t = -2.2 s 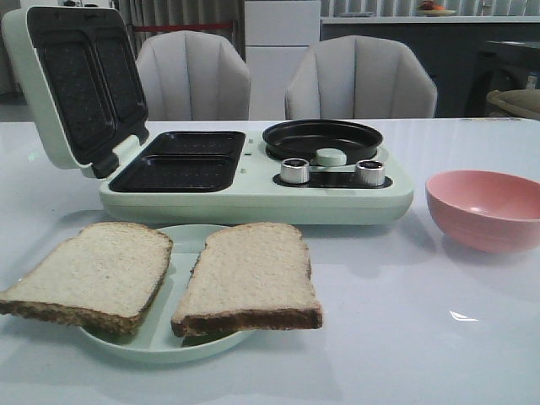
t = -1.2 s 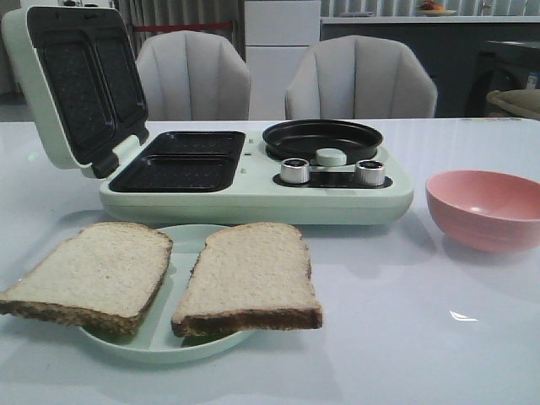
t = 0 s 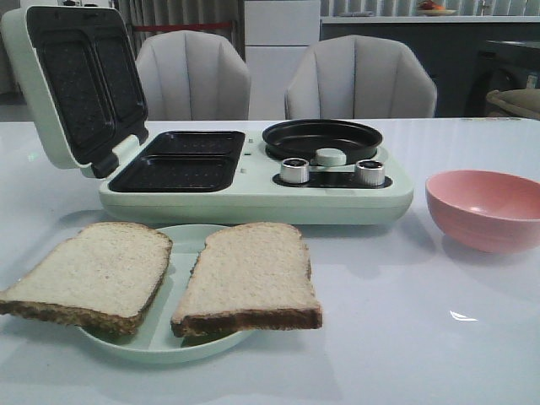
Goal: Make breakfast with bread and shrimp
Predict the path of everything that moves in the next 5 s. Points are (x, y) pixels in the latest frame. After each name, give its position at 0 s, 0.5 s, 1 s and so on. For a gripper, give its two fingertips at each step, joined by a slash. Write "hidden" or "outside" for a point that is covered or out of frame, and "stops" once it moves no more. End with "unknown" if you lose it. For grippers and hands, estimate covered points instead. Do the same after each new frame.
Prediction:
bread slice with seeded crust: (94, 276) (94, 276) (94, 276) (94, 276) (94, 276) (94, 276) (94, 276) (94, 276) (104, 260) (118, 226) (151, 136)
robot's left gripper: outside outside outside outside outside outside (15, 257)/outside (41, 262)/(13, 335) (50, 282)/(29, 332) (48, 235)/(42, 254) (74, 117)/(72, 135)

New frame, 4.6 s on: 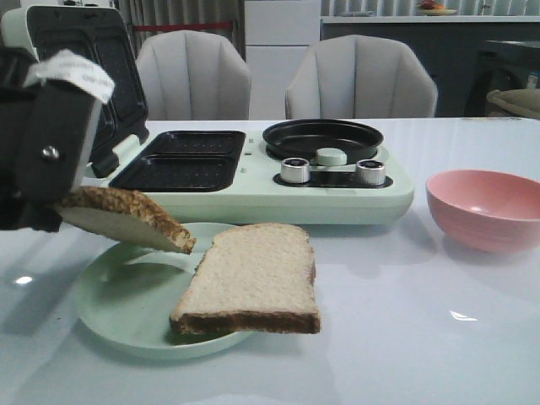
bread slice with seeded crust: (121, 219) (158, 117) (178, 62) (189, 71) (197, 106) (198, 128) (189, 132) (204, 134) (208, 137) (206, 143) (205, 144)
robot's left gripper: (50, 208)/(44, 227) (93, 96)/(92, 114) (131, 39)/(132, 54) (150, 49)/(153, 61) (164, 102)/(166, 112) (162, 131)/(164, 141) (142, 138)/(145, 147) (165, 132)/(173, 155) (147, 118)/(167, 153) (120, 117)/(146, 153) outside/(134, 40)

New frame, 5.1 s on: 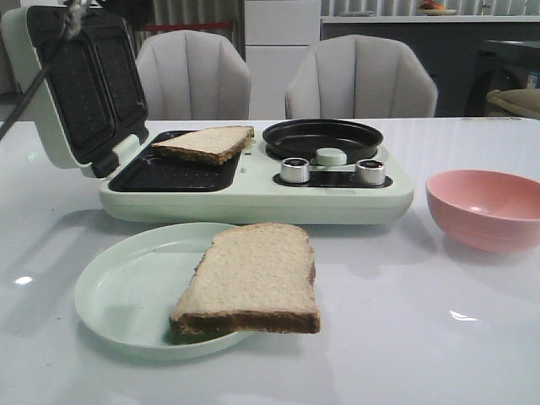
robot's left gripper: outside/(136, 12) outside outside outside stops
robot's right gripper: outside outside outside outside outside outside outside outside (427, 182)/(494, 220) (322, 212)/(366, 255) (288, 233)/(326, 274)

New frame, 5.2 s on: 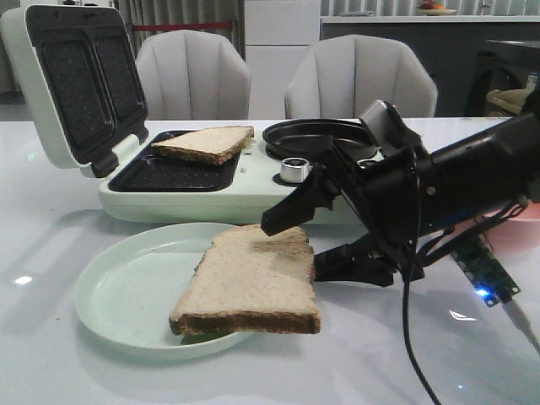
bread slice with brown crust: (251, 280) (257, 246) (221, 161) (180, 131) (169, 145) (179, 155) stops
robot's right gripper: (273, 232)/(309, 274) (266, 235)/(285, 256) (233, 93)/(250, 116) (183, 85)/(201, 100) (188, 110)/(206, 121) (192, 104)/(229, 121) outside outside outside outside outside

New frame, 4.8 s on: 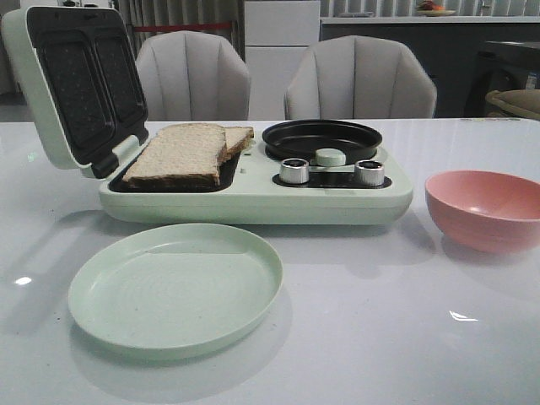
mint green sandwich maker lid: (77, 88) (77, 88) (77, 88) (77, 88) (77, 88) (77, 88) (77, 88) (77, 88) (101, 86) (164, 124) (175, 132)
robot's left gripper: outside outside outside outside outside outside outside (0, 47)/(20, 20) (52, 34)/(59, 21) (167, 92)/(174, 86) (207, 135)/(215, 131)

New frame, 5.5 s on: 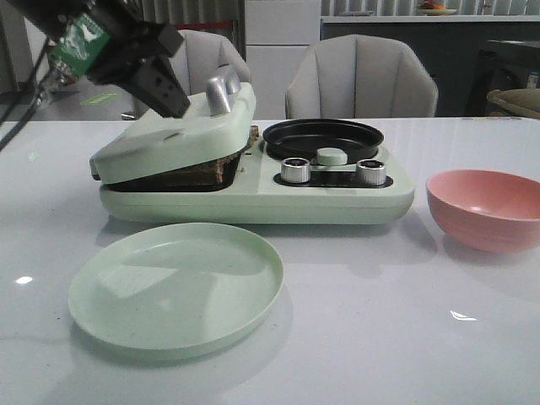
robot's left gripper: (181, 115)/(189, 113) outside outside outside stops
robot's right gripper: outside outside outside outside outside outside outside outside outside (519, 194)/outside (527, 198)/outside

